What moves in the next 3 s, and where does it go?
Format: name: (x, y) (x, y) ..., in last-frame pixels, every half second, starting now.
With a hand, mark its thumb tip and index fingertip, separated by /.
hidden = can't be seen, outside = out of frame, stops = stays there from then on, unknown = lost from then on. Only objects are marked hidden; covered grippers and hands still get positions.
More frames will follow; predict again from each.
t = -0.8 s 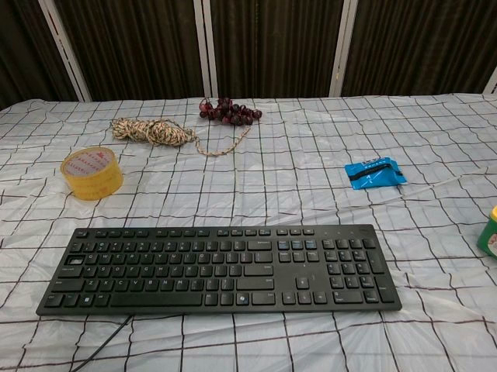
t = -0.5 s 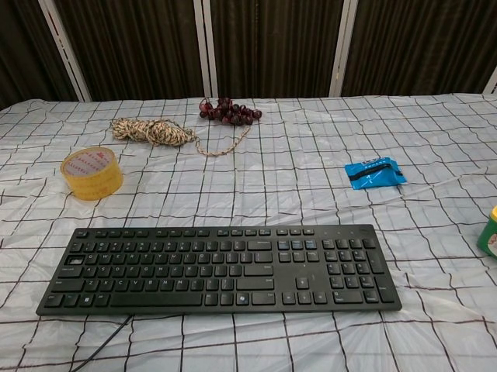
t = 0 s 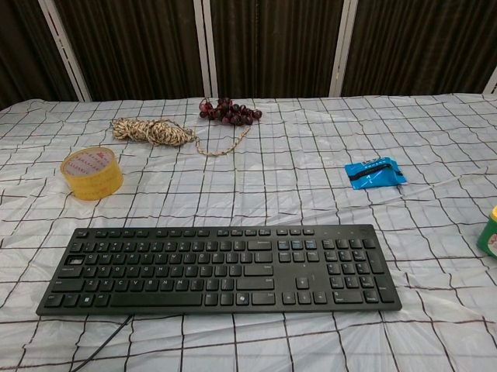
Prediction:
robot hand: outside outside (477, 266)/(429, 229) (442, 291)/(390, 259) (432, 302)/(378, 263) (428, 308)/(376, 267) (424, 270)/(375, 214)

